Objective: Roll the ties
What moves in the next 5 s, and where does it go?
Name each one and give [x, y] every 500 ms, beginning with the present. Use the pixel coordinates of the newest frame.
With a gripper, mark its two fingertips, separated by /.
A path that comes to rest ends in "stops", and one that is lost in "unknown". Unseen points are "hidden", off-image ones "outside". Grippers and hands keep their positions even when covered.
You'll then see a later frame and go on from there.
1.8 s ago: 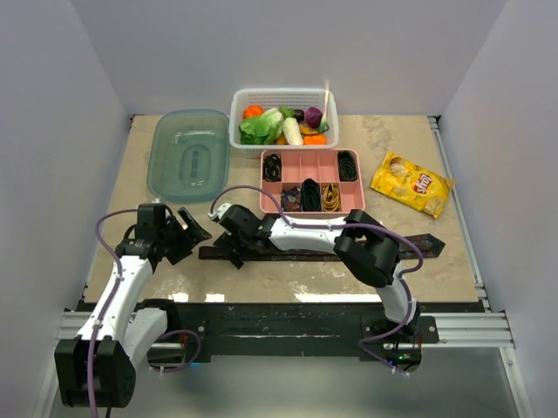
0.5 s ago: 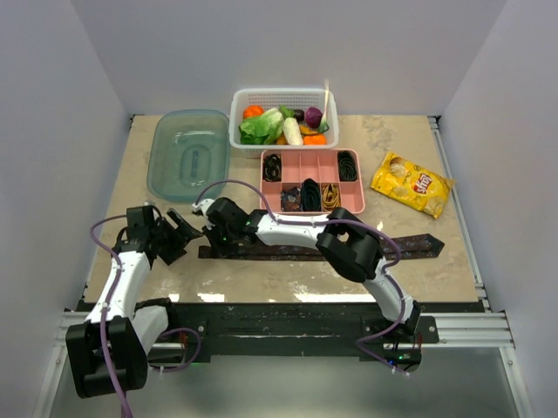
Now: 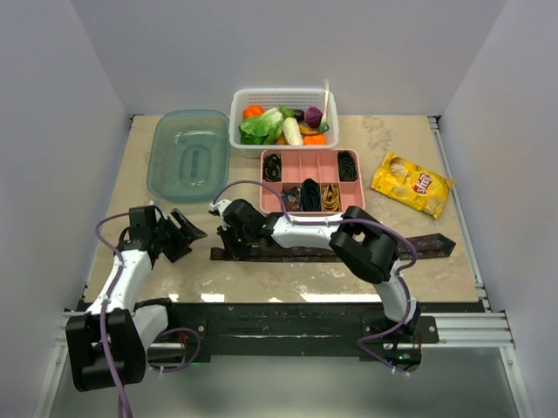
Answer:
dark brown patterned tie: [343, 253] [348, 251] [350, 251] [350, 251] [347, 251] [344, 251] [341, 250] [337, 250] [330, 251] stops
robot's left gripper: [191, 249]/[205, 234] [205, 248]/[218, 239] [210, 252]/[221, 244] [213, 252]/[223, 245] [217, 252]/[218, 251] [215, 247]/[215, 246] [214, 244]/[215, 244] stops
robot's right gripper: [228, 254]/[228, 254] [235, 251]/[235, 251] [235, 252]/[235, 252] [233, 251]/[233, 251] [231, 251]/[231, 251] [236, 246]/[236, 246] [229, 249]/[229, 249] [221, 247]/[221, 247] [213, 250]/[213, 250] [217, 248]/[217, 248] [232, 245]/[232, 245]

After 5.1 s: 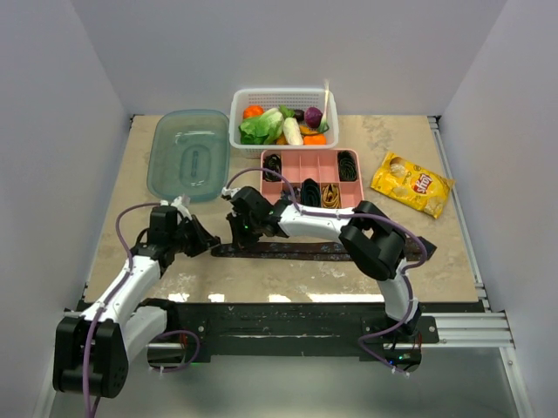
robot's left gripper: [218, 243]/[219, 242] [225, 245]/[226, 245] [225, 249]/[234, 245] [225, 248]/[231, 245] [214, 246]/[225, 242] [211, 243]/[220, 239] [222, 248]/[222, 248] [221, 250]/[221, 250] [203, 245]/[215, 238] [206, 251]/[214, 246] [208, 250]/[215, 246]
robot's right gripper: [234, 245]/[234, 245] [237, 243]/[237, 243] [237, 243]/[237, 243] [235, 243]/[235, 243] [226, 238]/[226, 238] [223, 239]/[223, 239] [219, 244]/[219, 244] [224, 252]/[224, 252] stops

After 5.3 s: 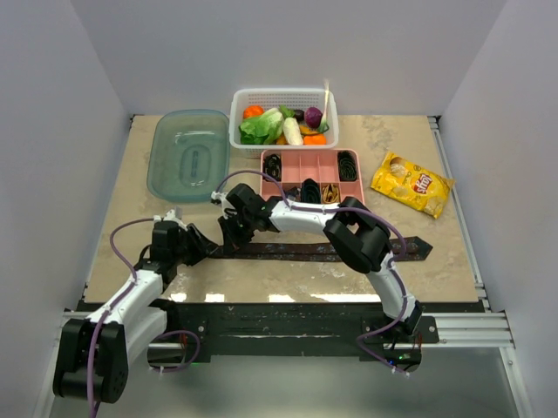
dark brown patterned tie: [329, 252] [329, 252] [326, 251] [324, 249] [323, 249] [321, 249] [320, 248] stops
robot's left gripper: [209, 250]/[217, 245] [213, 248]/[214, 247] [211, 245]/[212, 244] [213, 236]/[214, 236] [214, 235]/[215, 235] [205, 237]/[206, 236] [204, 237]/[205, 236] [202, 235]/[203, 234] [200, 238]/[203, 237] [189, 244]/[205, 235] [187, 239]/[200, 229]
robot's right gripper: [226, 252]/[226, 251] [227, 251]/[227, 251] [226, 249]/[226, 249] [228, 245]/[228, 245] [224, 244]/[224, 244] [225, 244]/[225, 244] [225, 241]/[225, 241] [217, 236]/[217, 236] [216, 238]/[216, 238] [217, 238]/[217, 238] [211, 238]/[211, 238]

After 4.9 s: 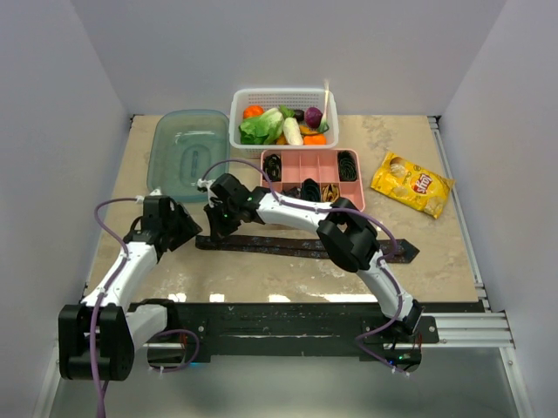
robot's left gripper: [186, 238]/[200, 229] [192, 244]/[204, 235] [194, 239]/[204, 233] [194, 241]/[201, 236] [192, 243]/[200, 237] [197, 243]/[200, 241] [197, 240]/[199, 239] [202, 232]/[204, 231] [205, 231]/[206, 230] [205, 230]/[207, 229] [200, 232]/[202, 231]

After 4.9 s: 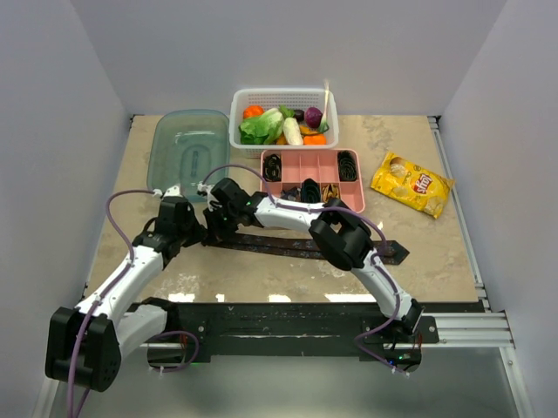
robot's left gripper: [201, 232]/[204, 231] [189, 229]/[192, 228] [194, 230]/[196, 230] [209, 234]/[212, 234] [218, 242]/[221, 242] [221, 240]/[239, 239] [215, 229]/[230, 226] [215, 248]/[215, 248] [214, 259]/[214, 259] [213, 252]/[213, 252] [207, 250]/[207, 250]
robot's right gripper: [209, 244]/[209, 244] [213, 231]/[213, 231] [226, 238]/[226, 238] [244, 221]/[244, 221] [246, 226]/[246, 226] [246, 227]/[246, 227] [243, 222]/[243, 222] [223, 229]/[223, 229] [220, 230]/[221, 230] [220, 230]/[221, 230] [217, 235]/[217, 235]

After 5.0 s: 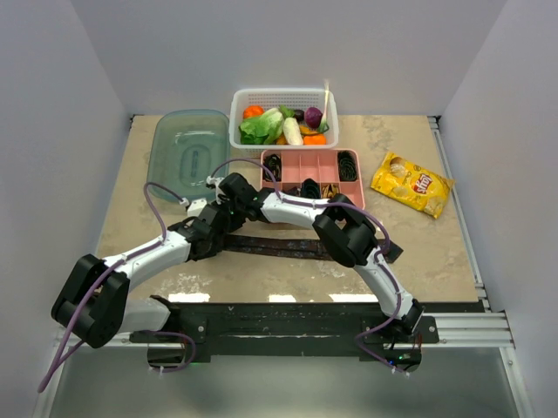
robot's left gripper: [207, 250]/[207, 250] [207, 240]/[207, 240] [208, 241]/[208, 241] [212, 242]/[212, 242] [213, 242]/[213, 242] [215, 243]/[215, 243] [216, 240]/[216, 240] [215, 243]/[215, 243] [207, 248]/[216, 244] [177, 226]/[205, 209] [171, 244]/[190, 225]
robot's right gripper: [217, 235]/[217, 235] [217, 237]/[217, 237] [222, 236]/[222, 236] [227, 232]/[228, 232] [230, 225]/[230, 225] [232, 231]/[232, 231] [231, 233]/[231, 233] [232, 233]/[232, 233] [226, 215]/[230, 212] [216, 229]/[236, 212] [218, 231]/[223, 227]

